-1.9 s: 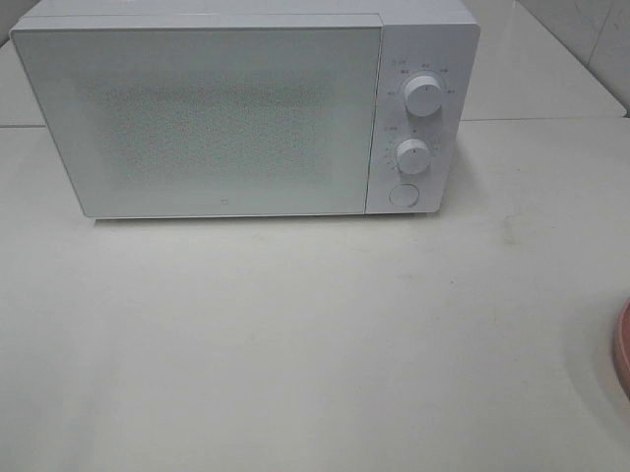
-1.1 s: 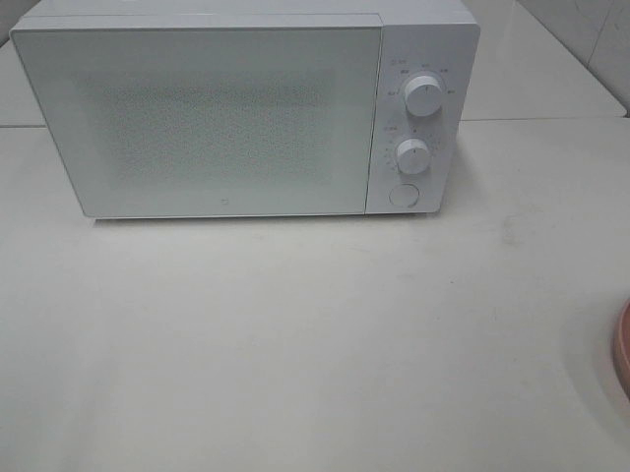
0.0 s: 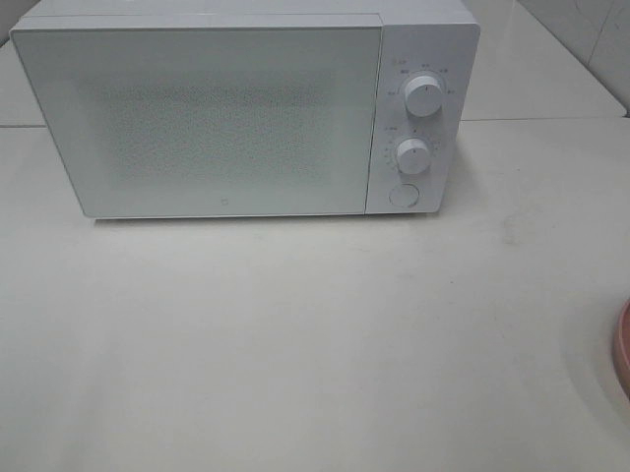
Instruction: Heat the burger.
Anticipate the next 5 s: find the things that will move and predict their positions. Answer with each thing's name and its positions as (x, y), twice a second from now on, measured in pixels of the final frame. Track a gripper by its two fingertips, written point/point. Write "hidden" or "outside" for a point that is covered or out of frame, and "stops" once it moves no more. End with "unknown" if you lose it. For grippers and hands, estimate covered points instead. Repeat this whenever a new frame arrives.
black robot gripper: outside outside (622, 152)/(628, 152) (578, 138)/(585, 136) (499, 158)/(507, 157) (437, 184)/(445, 183) (410, 217)/(418, 217) (409, 228)/(417, 228) (427, 225)/(431, 231) (440, 228)/(441, 236) (425, 236)/(426, 244)

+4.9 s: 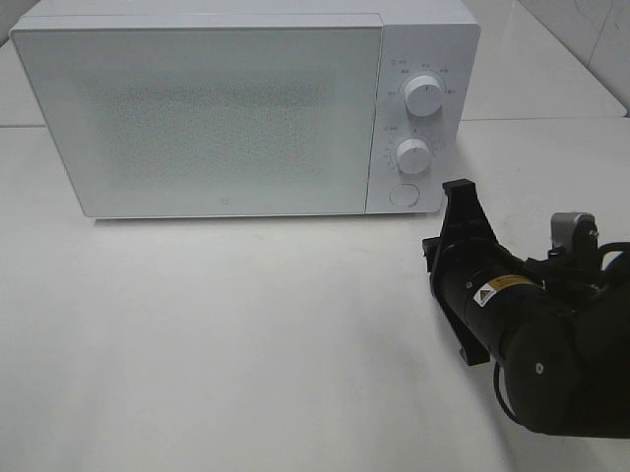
white microwave door: (213, 122) (213, 122) (213, 122) (213, 122) (213, 122) (182, 156) (151, 190) (133, 210) stops
black robot gripper: (428, 243)/(429, 251) (413, 207)/(414, 215) (411, 199)/(411, 206) (404, 194)/(405, 201) (398, 191)/(399, 198) (399, 190)/(400, 197) (401, 189)/(402, 196) (404, 198)/(405, 205) (408, 227)/(410, 234) (421, 270)/(426, 276) (482, 315)/(504, 321)

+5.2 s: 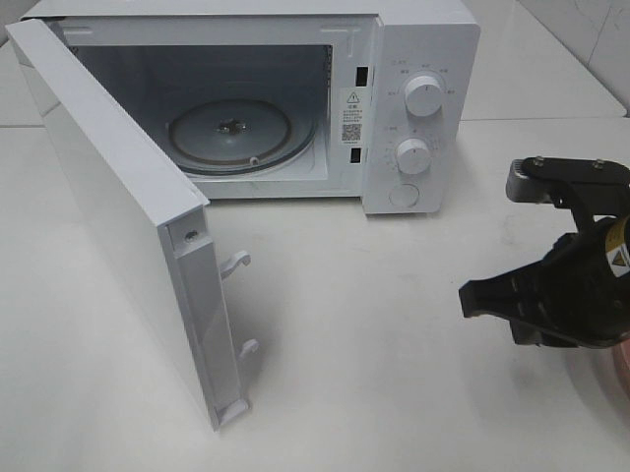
black robot gripper: (516, 334)/(549, 340) (573, 352)/(590, 354) (628, 369)/(628, 369) (610, 365)/(628, 358) (607, 361)/(628, 352) (614, 356)/(628, 347) (618, 354)/(628, 346) (604, 366)/(628, 356) (602, 376)/(628, 364) (613, 375)/(628, 366) (624, 374)/(628, 368)

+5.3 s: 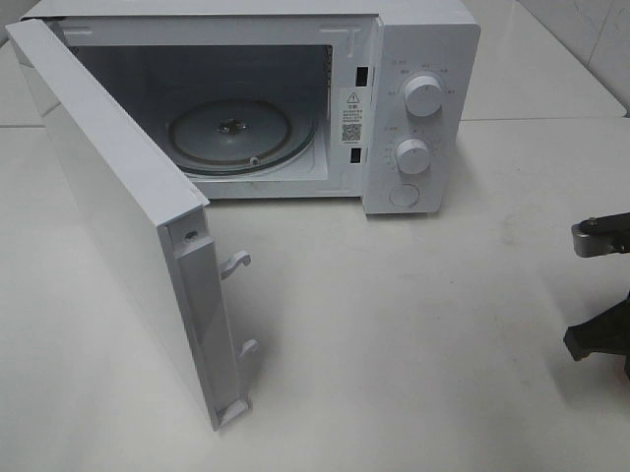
pink plate: (628, 344) (628, 329) (628, 315) (628, 300) (625, 292) (605, 276) (566, 261) (512, 243) (456, 239) (408, 242) (387, 255)
burger: hidden hidden hidden hidden hidden (605, 228) (558, 214) (490, 196) (423, 192) (374, 199) (353, 214)
black robot gripper: (628, 374)/(628, 370) (628, 366)/(628, 361) (628, 359)/(628, 353) (628, 352)/(628, 344) (627, 353)/(628, 341) (613, 345)/(615, 330) (590, 327)/(592, 312) (560, 307)/(561, 291) (523, 297)/(523, 282) (487, 294)/(487, 278) (473, 297)/(473, 283)

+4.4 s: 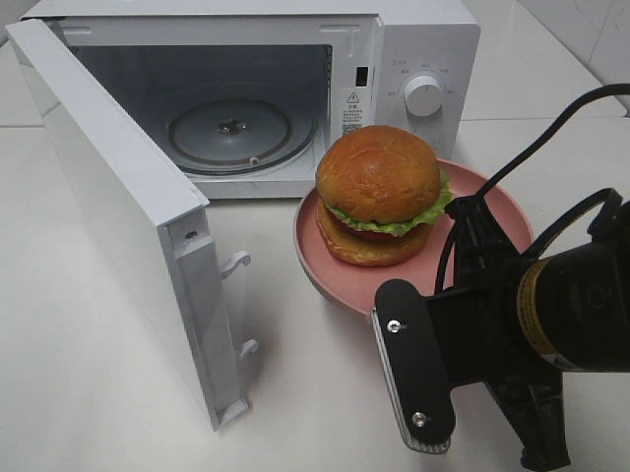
pink plate: (413, 239) (393, 252) (372, 264) (363, 255) (336, 218) (305, 192) (279, 180) (254, 165) (239, 147) (231, 131) (244, 131)
burger: (379, 195) (359, 210) (338, 225) (333, 217) (310, 181) (282, 155) (256, 146) (230, 137) (217, 116) (213, 95) (222, 94)
black robot gripper: (490, 293)/(490, 277) (476, 296)/(476, 282) (462, 300)/(462, 286) (456, 286)/(456, 273) (421, 249)/(421, 236) (383, 222)/(383, 209) (351, 209)/(351, 196) (322, 193)/(322, 181) (297, 176)/(297, 165) (277, 163)/(277, 152) (276, 164)/(276, 153)

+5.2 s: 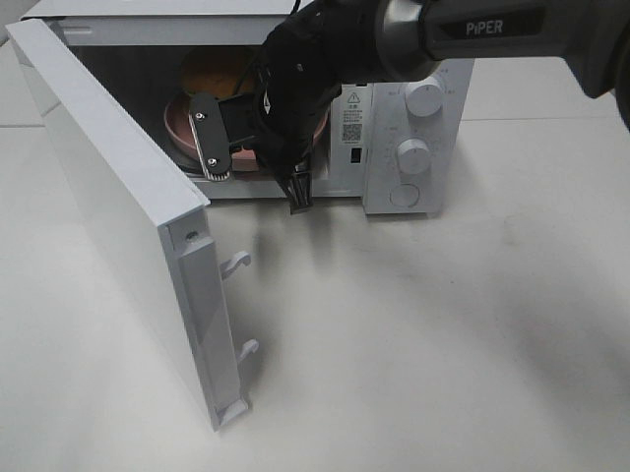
pink plate: (245, 125) (231, 124) (224, 127) stops
burger: (222, 90) (206, 92) (199, 97) (202, 99) stops
black robot gripper: (272, 160)/(272, 149) (259, 159)/(259, 148) (256, 166)/(256, 143) (258, 177)/(257, 136) (268, 188)/(265, 135) (294, 192)/(291, 136) (325, 205)/(327, 145) (356, 226)/(364, 162) (386, 247)/(400, 178) (470, 281)/(480, 221) (560, 313)/(568, 260)

